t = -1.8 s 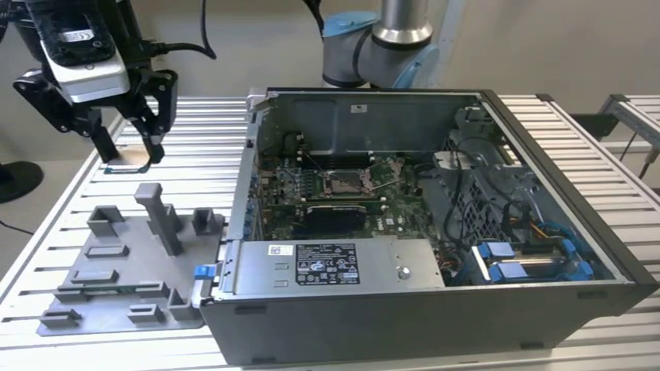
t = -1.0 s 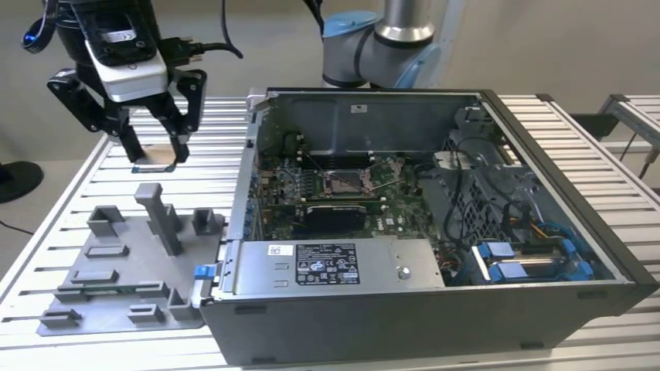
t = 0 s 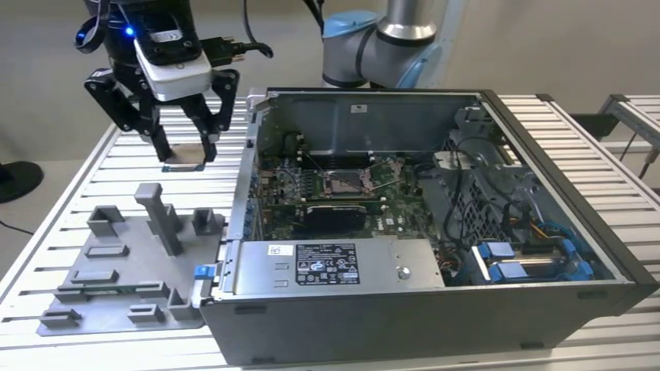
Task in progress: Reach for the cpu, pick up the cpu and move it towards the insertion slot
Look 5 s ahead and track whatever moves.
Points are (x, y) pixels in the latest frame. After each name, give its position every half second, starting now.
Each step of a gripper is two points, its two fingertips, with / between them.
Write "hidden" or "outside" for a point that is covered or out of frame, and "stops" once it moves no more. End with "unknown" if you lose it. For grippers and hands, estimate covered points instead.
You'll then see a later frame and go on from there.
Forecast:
square CPU chip: (186, 158) (200, 158) (215, 157) (228, 157) (242, 157) (255, 156) (268, 156) (282, 156) (297, 155) (309, 155) (320, 154)
gripper: (188, 158)/(188, 158) (203, 158)/(203, 158) (217, 158)/(217, 158) (231, 158)/(231, 158) (244, 157)/(244, 157) (257, 157)/(257, 157) (270, 157)/(270, 157) (283, 157)/(283, 157) (296, 156)/(296, 156) (308, 156)/(308, 156) (320, 156)/(320, 156)

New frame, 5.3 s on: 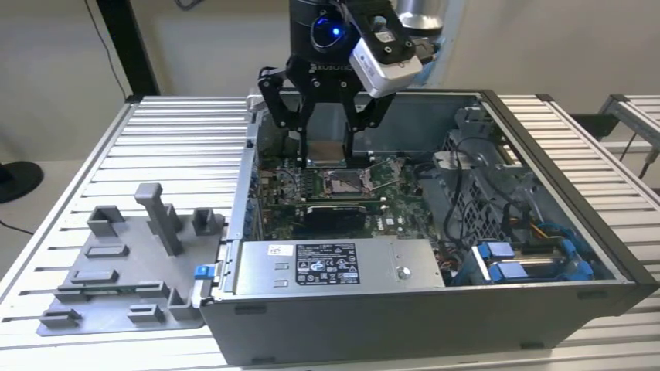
square CPU chip: (326, 154) (337, 154) (348, 154) (360, 153) (371, 152) (382, 152) (387, 150) (386, 148) (386, 146) (386, 144) (384, 139)
gripper: (326, 156)/(326, 156) (336, 156)/(336, 156) (346, 155)/(346, 155) (357, 155)/(357, 155) (368, 155)/(368, 155) (381, 155)/(381, 155) (387, 154)/(387, 154) (387, 154)/(387, 154) (387, 153)/(387, 153) (385, 149)/(385, 149) (383, 142)/(383, 142)

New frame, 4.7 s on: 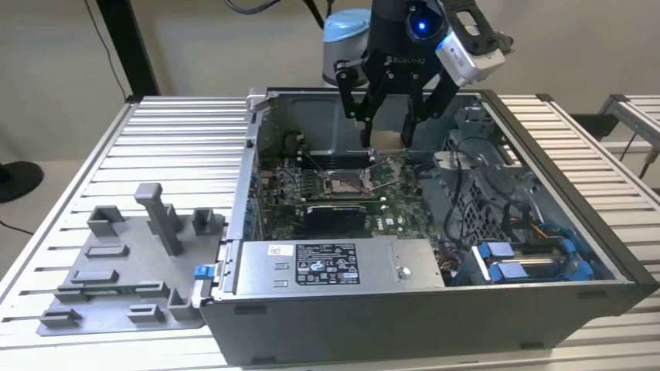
square CPU chip: (386, 143) (384, 137) (381, 131) (379, 124) (378, 120) (377, 117) (376, 114) (375, 111) (373, 108) (371, 105) (370, 103)
gripper: (384, 146)/(384, 146) (381, 138)/(381, 138) (379, 131)/(379, 131) (377, 125)/(377, 125) (376, 121)/(376, 121) (375, 119)/(375, 119) (374, 116)/(374, 116) (373, 113)/(373, 113) (372, 109)/(372, 109) (371, 105)/(371, 105) (369, 103)/(369, 103)

